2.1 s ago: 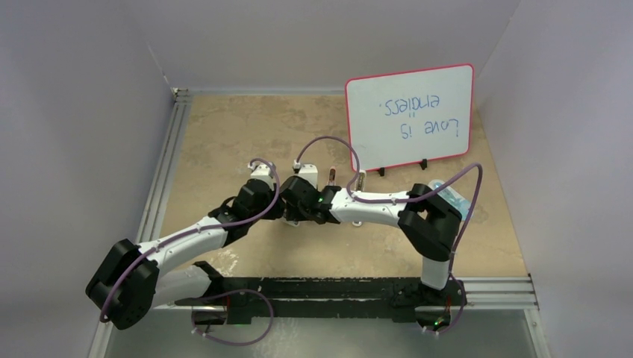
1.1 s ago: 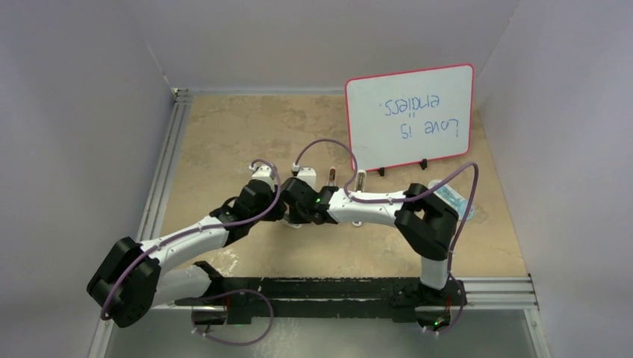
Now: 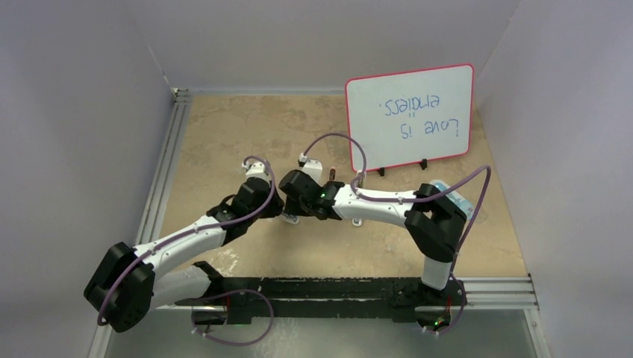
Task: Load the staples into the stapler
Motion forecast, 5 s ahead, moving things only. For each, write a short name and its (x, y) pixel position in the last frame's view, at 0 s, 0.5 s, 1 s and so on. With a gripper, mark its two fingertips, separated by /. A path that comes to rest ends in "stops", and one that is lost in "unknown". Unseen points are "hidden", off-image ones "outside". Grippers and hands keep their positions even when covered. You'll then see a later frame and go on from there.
robot's left gripper: (278, 203)/(283, 202) (277, 202)/(282, 202) (277, 202)/(282, 202) (277, 202)/(282, 202) (276, 203)/(281, 202) (274, 202)/(280, 202) (270, 201)/(276, 200) (271, 200)/(276, 200) (283, 196)/(288, 197) stops
robot's right gripper: (287, 206)/(296, 207) (292, 210)/(301, 211) (289, 207)/(300, 208) (289, 212)/(299, 213) (290, 214)/(295, 214) (291, 215)/(295, 216) (305, 219)/(305, 219) (294, 210)/(301, 210) (296, 212)/(308, 213) (295, 209)/(305, 210) (300, 210)/(300, 210)

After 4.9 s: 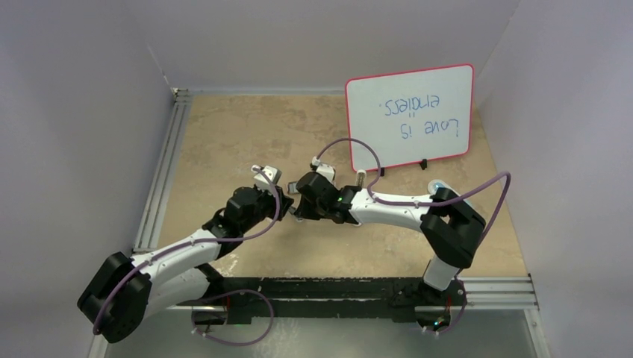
small white stapler: (294, 213) (294, 212) (309, 216) (315, 221) (318, 226) (317, 230) (314, 230) (311, 219) (310, 211) (310, 216) (310, 219)
robot's left gripper: (287, 196)/(292, 198) (286, 194)/(291, 196) (305, 198)/(308, 202) (319, 211)/(319, 218) (321, 217)/(319, 224) (320, 221)/(318, 228) (320, 210)/(314, 233) (301, 185)/(309, 206) (269, 182)/(288, 183) (259, 190)/(279, 186) (263, 199)/(283, 193)
robot's right gripper: (299, 211)/(302, 211) (305, 210)/(308, 210) (319, 194)/(334, 196) (325, 219)/(330, 208) (333, 235)/(327, 219) (324, 235)/(319, 227) (323, 232)/(320, 228) (311, 205)/(315, 203) (314, 216)/(321, 213) (318, 215)/(324, 212) (308, 220)/(315, 217)

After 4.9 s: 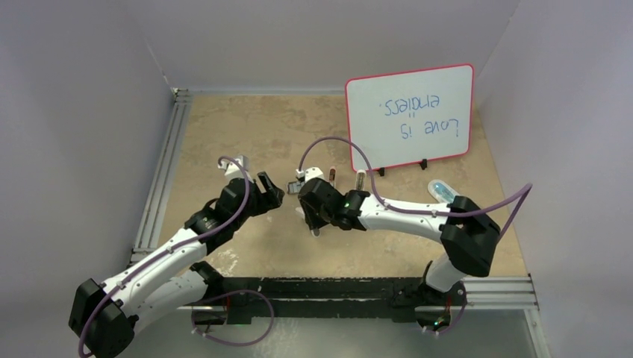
small white stapler: (310, 220) (313, 217) (316, 217) (315, 220) (313, 214) (311, 214) (311, 218) (303, 207) (293, 193) stops
robot's left gripper: (262, 198)/(282, 191) (265, 199)/(284, 193) (267, 201)/(286, 195) (269, 204)/(289, 197) (279, 202)/(293, 193) (301, 206)/(303, 206) (301, 209)/(302, 210) (294, 193)/(297, 192) (280, 191)/(284, 187) stops
robot's right gripper: (308, 219)/(315, 216) (314, 219)/(320, 216) (315, 216)/(322, 214) (312, 221)/(319, 218) (315, 213)/(319, 211) (313, 212)/(314, 209) (312, 215)/(313, 212) (310, 198)/(322, 194) (300, 192)/(313, 196) (289, 196)/(302, 200) (292, 195)/(300, 198)

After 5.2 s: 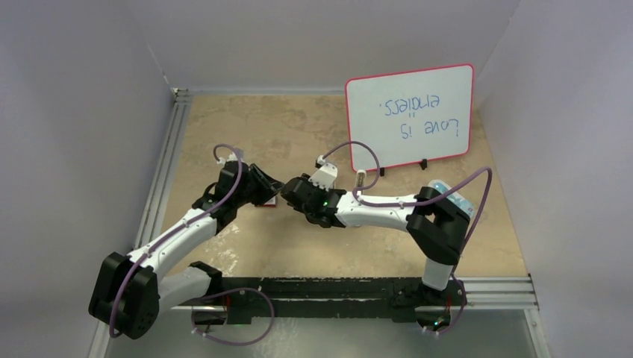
robot's right gripper: (294, 195)/(302, 198) (295, 194)/(303, 197) (295, 196)/(304, 200) (293, 190)/(305, 195) (294, 193)/(304, 197) (296, 193)/(302, 195) (313, 204)/(313, 204) (291, 195)/(307, 198) (289, 188)/(298, 190) (292, 193)/(295, 193) (317, 208)/(317, 208)

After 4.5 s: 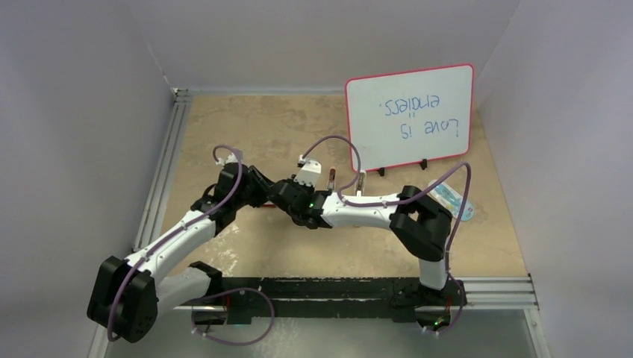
small white stapler: hidden hidden hidden (288, 197) (289, 200) (291, 203) (293, 206) (292, 211) stops
robot's left gripper: (276, 190)/(280, 187) (273, 189)/(278, 185) (275, 190)/(279, 186) (278, 193)/(283, 191) (281, 206)/(287, 205) (286, 211)/(292, 211) (286, 202)/(300, 201) (284, 212)/(289, 211) (283, 231)/(285, 230) stops
robot's right gripper: (293, 193)/(295, 193) (317, 208)/(317, 208) (286, 185)/(298, 186) (291, 194)/(302, 195) (301, 223)/(311, 222) (297, 222)/(307, 220) (297, 218)/(307, 216) (299, 218)/(308, 215) (300, 219)/(308, 215) (293, 224)/(302, 219) (292, 224)/(299, 220)

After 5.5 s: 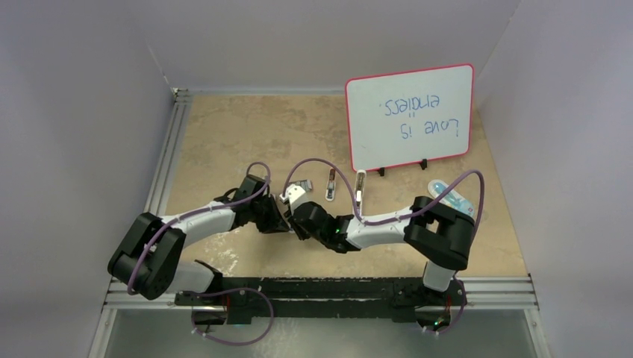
robot's right gripper: (293, 224)/(298, 219) (292, 224)/(296, 220) (295, 227)/(297, 222) (291, 224)/(294, 220) (289, 225)/(292, 221) (291, 223)/(292, 222) (290, 224)/(294, 220) (294, 220)/(294, 219) (295, 216)/(296, 216) (295, 208)/(297, 207) (295, 217)/(306, 217)

